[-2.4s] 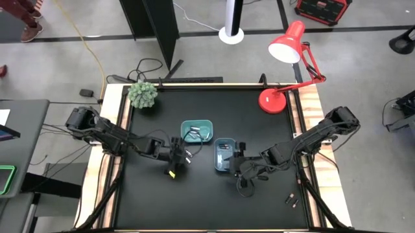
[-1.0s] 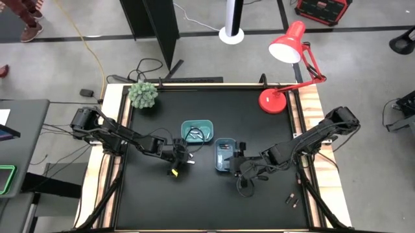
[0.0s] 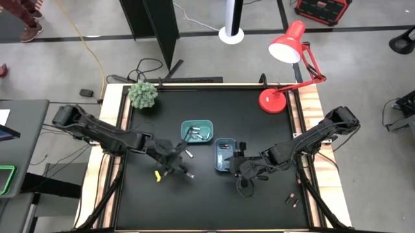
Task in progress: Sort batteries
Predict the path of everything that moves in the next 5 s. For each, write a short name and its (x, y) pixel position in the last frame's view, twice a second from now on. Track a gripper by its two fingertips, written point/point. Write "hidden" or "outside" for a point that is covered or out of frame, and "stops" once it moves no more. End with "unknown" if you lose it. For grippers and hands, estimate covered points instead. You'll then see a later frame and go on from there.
silver battery: (190, 175) (190, 177) (189, 163) (189, 138) (192, 135) (190, 137) stops
left gripper: (190, 173)/(187, 176) (190, 174)/(187, 177) (189, 161)/(187, 164) (189, 135)/(189, 140) (191, 135)/(190, 143) (192, 148)/(189, 156) (191, 152)/(187, 160) (189, 151)/(186, 159) (187, 150)/(184, 157) stops

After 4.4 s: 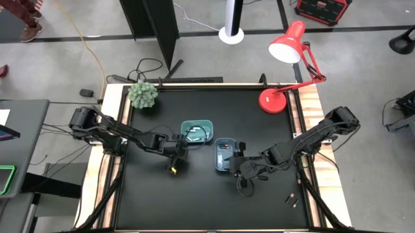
silver battery: hidden hidden hidden (187, 166) (185, 174) (194, 143) (195, 130) (195, 133) stops
left gripper: (186, 151)/(184, 157) (186, 152)/(185, 155) (186, 154)/(185, 157) (187, 163)/(185, 166) (185, 171)/(182, 174) (193, 141)/(192, 145) (194, 128)/(194, 132) (194, 131)/(194, 138) (192, 136)/(192, 144) (190, 141)/(190, 149) (189, 146)/(189, 154)
right gripper: (224, 160)/(225, 169) (224, 160)/(225, 169) (224, 160)/(225, 169) (224, 160)/(225, 169) (224, 160)/(225, 169) (224, 160)/(225, 169) (224, 160)/(225, 169) (228, 163)/(230, 171) (250, 177)/(255, 184) (273, 191)/(280, 196) (290, 202)/(299, 206)

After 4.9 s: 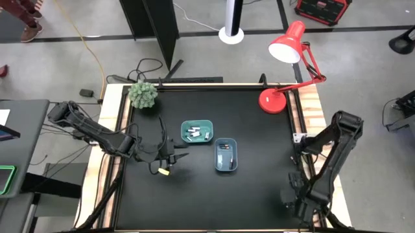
right gripper: (290, 203)/(300, 206) (288, 200)/(297, 204) (286, 197)/(294, 202) (287, 197)/(290, 200) (278, 194)/(281, 197) (270, 191)/(272, 194) (238, 163)/(239, 167) (227, 154)/(228, 159) (232, 155)/(234, 164) (265, 173)/(270, 180) (288, 195)/(296, 199)

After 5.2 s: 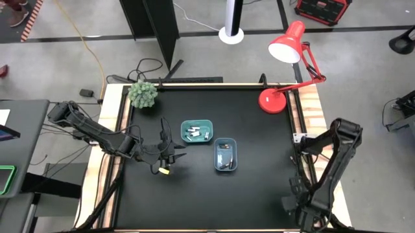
right gripper: (298, 204)/(307, 207) (295, 203)/(303, 208) (294, 202)/(302, 207) (292, 202)/(299, 206) (292, 203)/(296, 206) (287, 203)/(293, 207) (285, 204)/(292, 209) (294, 208)/(301, 212) (293, 205)/(300, 210) (292, 203)/(298, 207) (292, 201)/(298, 206)

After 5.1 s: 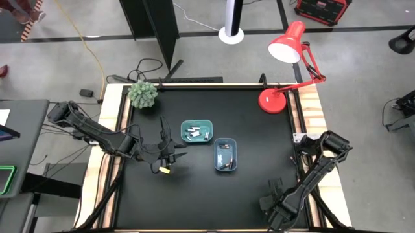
right gripper: (292, 201)/(298, 206) (293, 201)/(298, 205) (293, 202)/(297, 205) (293, 202)/(296, 204) (288, 200)/(291, 203) (264, 186)/(267, 190) (242, 168)/(244, 172) (228, 151)/(230, 156) (237, 148)/(239, 157) (279, 168)/(284, 175) (291, 176)/(297, 181)

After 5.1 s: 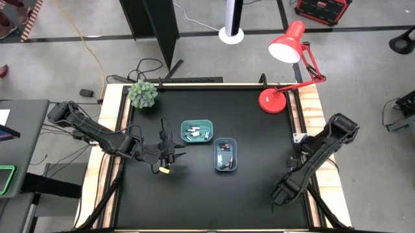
right gripper: (293, 177)/(300, 183) (294, 175)/(300, 181) (295, 175)/(300, 181) (296, 177)/(300, 180) (296, 177)/(300, 180) (291, 179)/(294, 182) (281, 182)/(285, 185) (261, 173)/(263, 177) (236, 159)/(238, 163) (226, 154)/(228, 161) (236, 151)/(238, 159)

